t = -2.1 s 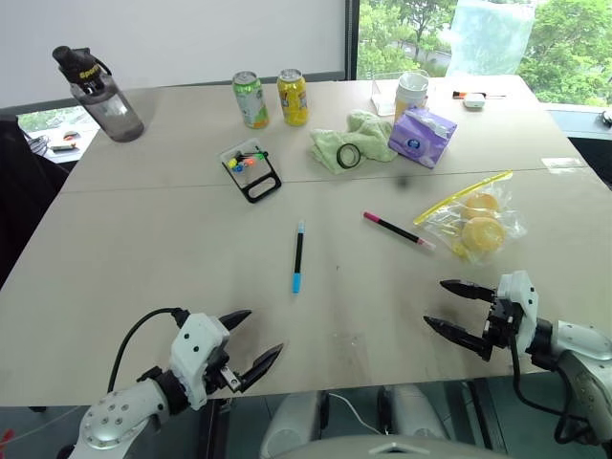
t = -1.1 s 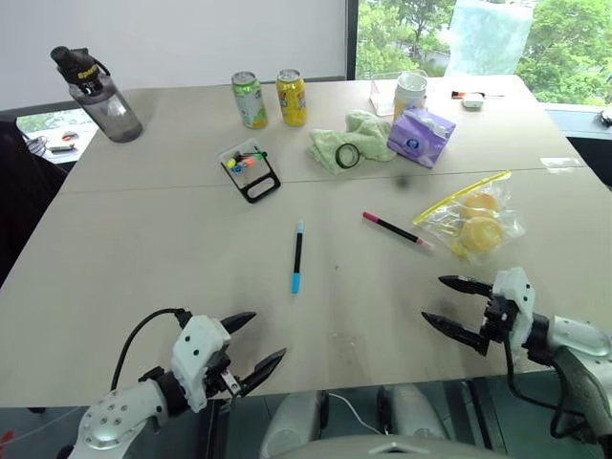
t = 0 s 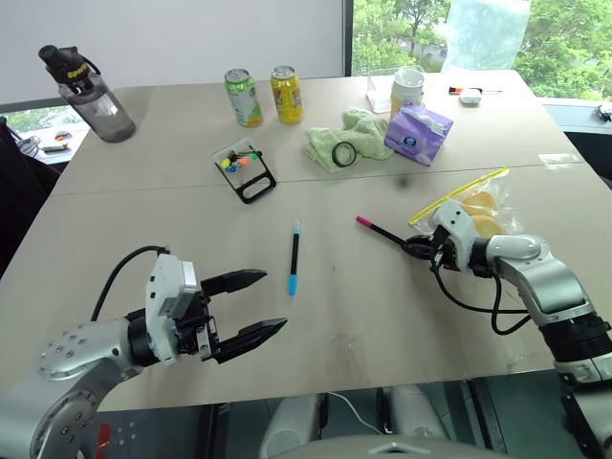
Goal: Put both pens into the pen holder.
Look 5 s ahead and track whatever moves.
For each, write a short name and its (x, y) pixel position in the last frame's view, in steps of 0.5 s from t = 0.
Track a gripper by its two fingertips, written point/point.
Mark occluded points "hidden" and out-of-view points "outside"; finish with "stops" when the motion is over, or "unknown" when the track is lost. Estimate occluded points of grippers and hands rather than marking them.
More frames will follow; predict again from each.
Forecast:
black pen with pink cap: (391, 236) (368, 227) (337, 218) (326, 222) (263, 205) (277, 190) (268, 170) (255, 158) (253, 153) (245, 150) hidden
left gripper: (268, 273)/(288, 319) (296, 234)/(310, 264) (340, 197)/(337, 210) (325, 200)/(324, 210) (268, 189)/(275, 196) (294, 170)/(297, 180) (285, 150)/(289, 159) (266, 138)/(274, 151) (248, 119)/(278, 157) (226, 104)/(263, 146) (216, 106)/(258, 142)
right gripper: (405, 240)/(402, 247) (387, 236)/(382, 244) (362, 233)/(357, 243) (367, 241)/(361, 255) (406, 229)/(391, 255) (404, 186)/(384, 213) (411, 179)/(389, 205) (415, 181)/(392, 207) (417, 186)/(394, 212) stops

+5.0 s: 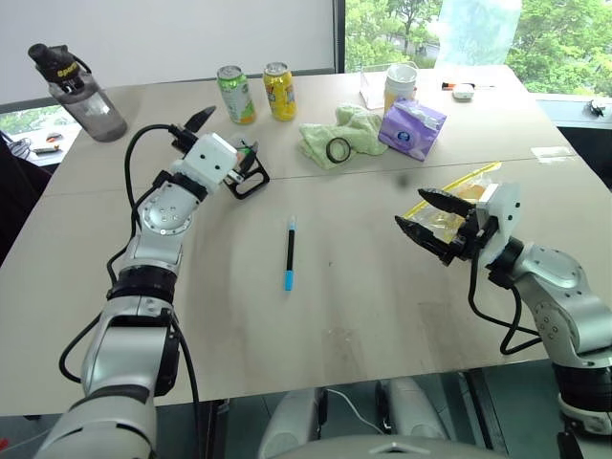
black pen with blue cap: (291, 254) (296, 252) (302, 250) (295, 247) (343, 225) (362, 237) (364, 238) (356, 251) (346, 261) (338, 255) (321, 238)
left gripper: (215, 106)/(257, 142) (253, 191)/(292, 210) (275, 267)/(316, 267) (290, 255)/(298, 258) (333, 238)/(338, 244) (351, 249)/(355, 255) (352, 250)/(357, 256) (349, 241)/(360, 266) (351, 241)/(359, 272) (344, 241)/(349, 260) (329, 226)/(331, 235)
right gripper: (418, 189)/(394, 216) (417, 199)/(395, 225) (416, 208)/(397, 235) (411, 216)/(393, 241) (389, 230)/(371, 242) (379, 190)/(386, 208) (375, 202)/(381, 214) (357, 219)/(358, 230) (345, 234)/(341, 247) (371, 233)/(361, 254) (396, 226)/(380, 255)

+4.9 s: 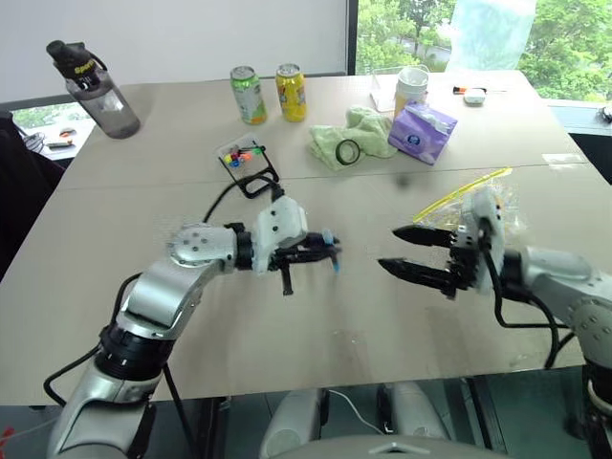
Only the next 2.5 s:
black pen with blue cap: (332, 251) (278, 189) (259, 163) (249, 160) hidden hidden
left gripper: (338, 241)/(340, 250) (289, 167)/(293, 178) (268, 142)/(273, 151) (257, 142)/(262, 149) (228, 103)/(259, 147) (224, 104)/(258, 145)
right gripper: (392, 231)/(378, 260) (410, 204)/(390, 232) (404, 191)/(382, 224) (403, 186)/(380, 217) stops

